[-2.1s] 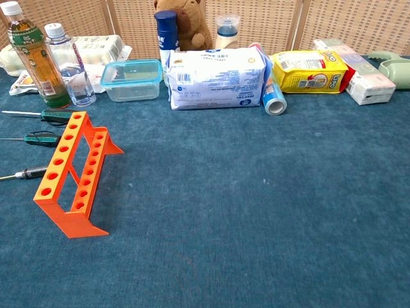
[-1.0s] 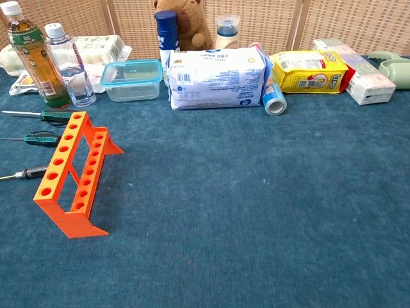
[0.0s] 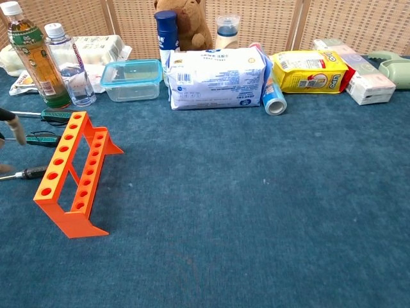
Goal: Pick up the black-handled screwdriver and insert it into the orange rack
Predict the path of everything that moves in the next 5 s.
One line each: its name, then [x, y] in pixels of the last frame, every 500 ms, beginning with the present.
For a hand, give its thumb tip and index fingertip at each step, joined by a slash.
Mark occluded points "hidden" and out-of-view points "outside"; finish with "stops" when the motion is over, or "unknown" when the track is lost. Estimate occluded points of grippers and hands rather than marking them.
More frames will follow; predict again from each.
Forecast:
black-handled screwdriver: [24, 174] [24, 174] [24, 174] [24, 174] [25, 174] [24, 169] [17, 156] [9, 139] [6, 121] [14, 97] [26, 72]
five-fingered robot hand: [12, 169]/[23, 143] [34, 173]/[43, 154] [43, 173]/[53, 156] [44, 175]/[56, 158] [48, 175]/[59, 160] [46, 172]/[56, 159] [31, 156]/[42, 144] outside outside outside outside

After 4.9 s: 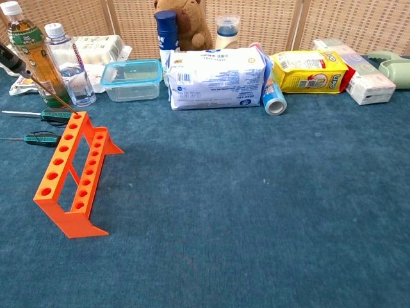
black-handled screwdriver: [27, 73] [22, 65] [28, 64] [27, 71] [29, 71] [29, 74] [35, 78] [46, 80] [61, 87] [68, 96] [72, 101]
five-fingered robot hand: outside outside outside outside outside [0, 51]/[3, 32] [1, 54]/[9, 36] [8, 54]/[23, 39] [33, 65]/[47, 52] [42, 74]/[54, 62] [46, 80]/[59, 68]

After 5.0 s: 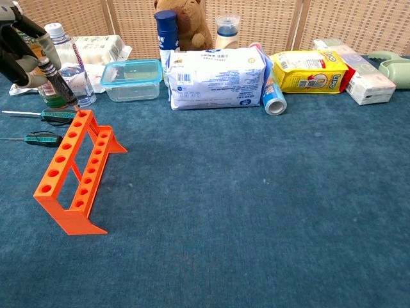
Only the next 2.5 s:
black-handled screwdriver: [72, 101] [72, 103] [74, 107] [80, 110] stops
five-fingered robot hand: [46, 80]/[59, 67] [48, 82]/[60, 70] [50, 83]/[63, 72] [51, 83]/[68, 67] [43, 84]/[55, 40] outside

